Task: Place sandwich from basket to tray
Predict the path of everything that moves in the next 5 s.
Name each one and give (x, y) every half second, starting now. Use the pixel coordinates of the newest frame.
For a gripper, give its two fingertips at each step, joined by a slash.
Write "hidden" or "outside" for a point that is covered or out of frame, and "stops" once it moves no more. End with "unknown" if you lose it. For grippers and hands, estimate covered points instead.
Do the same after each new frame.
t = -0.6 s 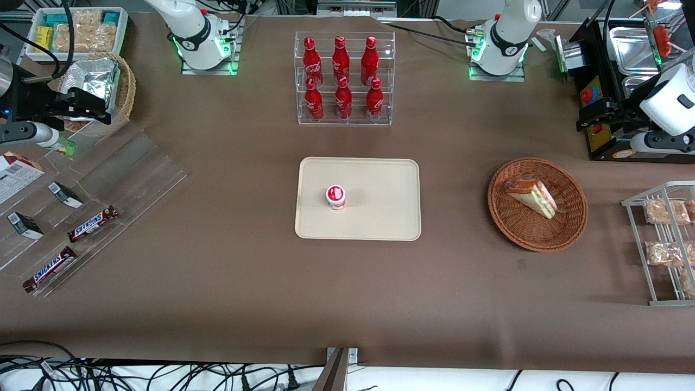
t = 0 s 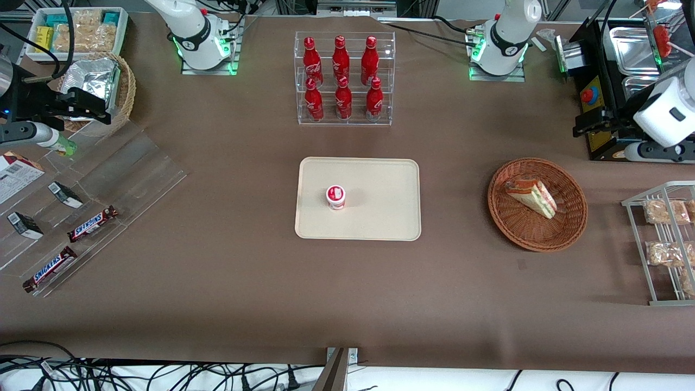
wrapped triangular sandwich: (532, 198) (532, 198) (532, 198) (532, 198) (532, 198) (532, 198) (533, 197) (543, 194) (511, 188) (469, 182) (438, 180)
gripper: (575, 134)/(617, 135) (554, 170)/(587, 157) (544, 191)/(567, 171) (542, 198)/(560, 177) (534, 203)/(549, 181) (526, 203)/(538, 183) (528, 198)/(533, 190) (540, 188)/(545, 184) (521, 180)/(528, 177) (470, 165)/(478, 164) (409, 165)/(416, 166)

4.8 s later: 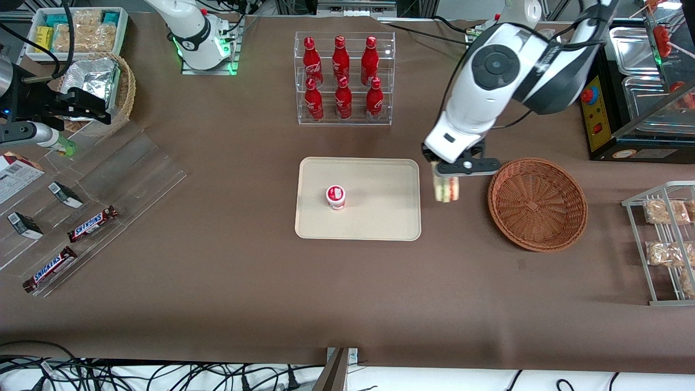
wrapped triangular sandwich: (446, 178) (429, 183) (411, 188) (395, 192) stops
gripper: (436, 164)/(444, 164) (403, 170)/(410, 171) (397, 179)/(404, 180) (392, 185)/(398, 185) (391, 185)/(396, 186) (389, 189)/(412, 187) (408, 197)/(440, 188) (448, 195)/(483, 179) (480, 189)/(516, 170) (506, 173)/(546, 159) (565, 154)/(609, 148)

